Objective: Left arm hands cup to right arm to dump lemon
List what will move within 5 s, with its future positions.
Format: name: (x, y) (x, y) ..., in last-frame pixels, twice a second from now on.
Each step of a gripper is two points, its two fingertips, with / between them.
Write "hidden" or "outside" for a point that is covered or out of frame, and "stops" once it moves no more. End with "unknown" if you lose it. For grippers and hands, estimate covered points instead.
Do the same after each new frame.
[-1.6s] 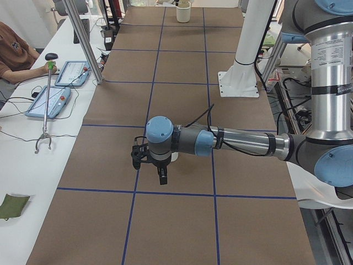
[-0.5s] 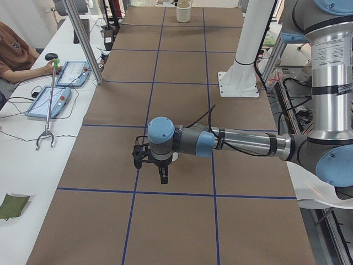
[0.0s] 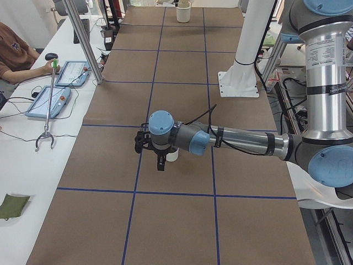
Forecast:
white mug: (171, 153) (171, 153) (170, 153) (169, 150) (168, 147) (165, 136) (159, 108) (154, 80) (153, 70) (152, 63) (158, 61)
robot's left gripper: (162, 168)/(164, 150) (169, 164)/(171, 148) (170, 164)/(174, 149) (165, 164)/(168, 149) (166, 160)/(168, 152) (164, 139)/(164, 139) (157, 107)/(156, 106) (156, 80)/(156, 80) (154, 67)/(154, 66) (155, 64)/(154, 64) (161, 61)/(161, 61)
robot's right gripper: (177, 7)/(176, 3) (177, 7)/(176, 4) (178, 8)/(177, 4) (178, 8)/(177, 4) (178, 8)/(177, 5) (177, 10)/(175, 7) (171, 17)/(169, 15) (162, 23)/(159, 21) (165, 38)/(160, 34) (176, 54)/(171, 48) (178, 59)/(174, 53)

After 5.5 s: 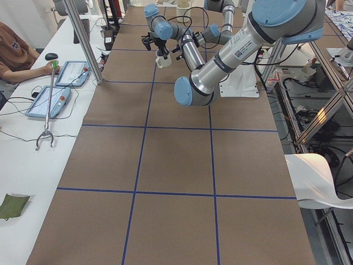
white mug: (163, 59) (166, 59) (168, 58) (170, 57) (172, 57) (173, 57) (173, 56) (173, 56) hidden hidden hidden
robot's left gripper: (166, 59)/(166, 59) (170, 59)/(169, 58) (172, 59)/(172, 59) (173, 58)/(173, 58) (175, 58)/(175, 57) (176, 57)/(175, 57) (176, 56)/(176, 56) (177, 57)/(174, 53) (172, 49)/(166, 39) (169, 47)/(163, 38) (167, 48)/(162, 39)
robot's right gripper: (176, 59)/(172, 52) (175, 60)/(172, 54) (174, 61)/(171, 54) (174, 62)/(171, 55) (174, 62)/(170, 55) (174, 62)/(170, 55) (173, 63)/(170, 56) (173, 63)/(170, 56) (170, 58)/(167, 51) (165, 40)/(164, 35) (166, 24)/(166, 22)

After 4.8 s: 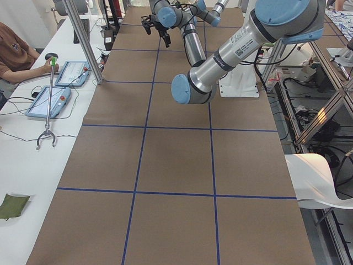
robot's right gripper: (166, 29)/(165, 25) (168, 19)/(169, 18) (172, 10)/(174, 11) (175, 4)/(177, 8) (176, 1)/(179, 7) outside/(180, 7) outside/(181, 5) outside/(181, 3) outside/(182, 0) outside outside

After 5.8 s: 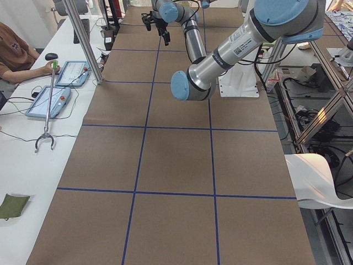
white mug: hidden hidden hidden (153, 28) (156, 39) (160, 50) (162, 56) stops
robot's left gripper: (167, 46)/(161, 37) (166, 46)/(160, 37) (163, 47)/(157, 38) (160, 49)/(155, 40) (158, 52)/(153, 44) (163, 54)/(158, 46) (168, 55)/(163, 48) (170, 56)/(167, 49) (170, 56)/(167, 51) stops
robot's right gripper: outside outside/(167, 4) (155, 8)/(159, 14) (151, 30)/(154, 32) (154, 54)/(156, 51) (158, 62)/(160, 56) stops

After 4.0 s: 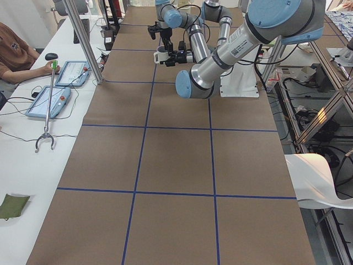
white mug: (162, 55) (162, 54) (162, 54) (162, 52) (161, 49) (160, 48) (164, 59) (167, 72) (169, 95) (168, 116) (168, 129)
robot's left gripper: (170, 56)/(167, 51) (170, 56)/(167, 52) (169, 56)/(168, 53) (169, 54)/(168, 53) (169, 51)/(168, 50) (165, 46)/(165, 46) (167, 52)/(167, 52) (171, 73)/(171, 72) (170, 95)/(170, 95) (168, 118)/(169, 117) (171, 136)/(171, 135)
robot's right gripper: (160, 62)/(162, 56) (159, 62)/(162, 55) (159, 61)/(161, 54) (160, 60)/(162, 54) (162, 63)/(164, 56) (167, 67)/(168, 60) (166, 67)/(167, 60) (161, 61)/(161, 54) (156, 50)/(155, 44) (157, 33)/(156, 28) (163, 19)/(162, 15)

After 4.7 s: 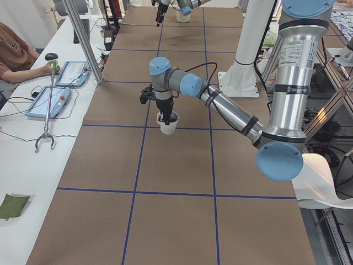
white mug: (168, 123) (168, 131) (167, 139) (167, 147) (171, 144) (171, 146) (171, 148) stops
robot's left gripper: (168, 124)/(168, 123) (172, 139)/(173, 138) (171, 146)/(171, 145) (167, 151)/(167, 150) (170, 147)/(170, 147) (171, 150)/(172, 149) (168, 151)/(170, 144) (154, 156)/(160, 140) (148, 166)/(154, 149) (148, 175)/(154, 158) (149, 176)/(155, 159)
robot's right gripper: (158, 27)/(157, 22) (166, 18)/(165, 14) (174, 15)/(173, 11) (177, 15)/(176, 11) (178, 15)/(176, 11) (177, 13)/(176, 10) (177, 14)/(176, 11) (178, 14)/(176, 10) (178, 6)/(176, 2) (178, 0)/outside outside

